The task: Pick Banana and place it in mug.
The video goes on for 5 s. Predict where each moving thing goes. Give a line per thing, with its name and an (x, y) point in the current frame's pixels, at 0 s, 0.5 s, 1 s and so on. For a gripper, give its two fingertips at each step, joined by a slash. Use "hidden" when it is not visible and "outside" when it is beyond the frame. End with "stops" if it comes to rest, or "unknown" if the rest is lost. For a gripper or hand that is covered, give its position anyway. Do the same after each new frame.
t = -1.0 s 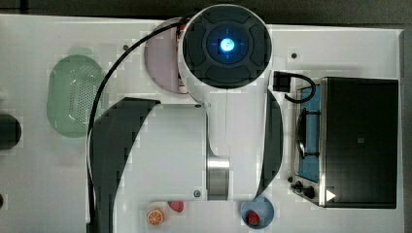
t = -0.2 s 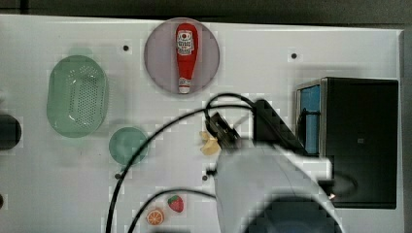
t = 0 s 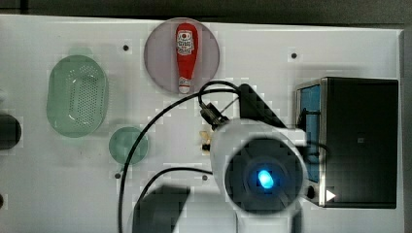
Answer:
peeled yellow toy banana: (211, 142) hidden hidden (211, 142) hidden (210, 143) (221, 149) hidden hidden (105, 160) hidden
gripper: (244, 150)/(216, 119) (226, 151)/(202, 134) (225, 157)/(202, 143) (227, 147)/(206, 135) (216, 141)/(205, 135) (221, 144)/(210, 137) (229, 146)/(215, 138) (210, 151)/(193, 141) (123, 164)/(110, 155) (109, 164)/(97, 153) (140, 171)/(126, 152)

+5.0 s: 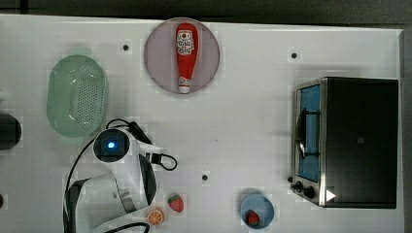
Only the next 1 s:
gripper: (141, 172)/(126, 152) (138, 159)/(120, 134) (170, 139)/(149, 103)

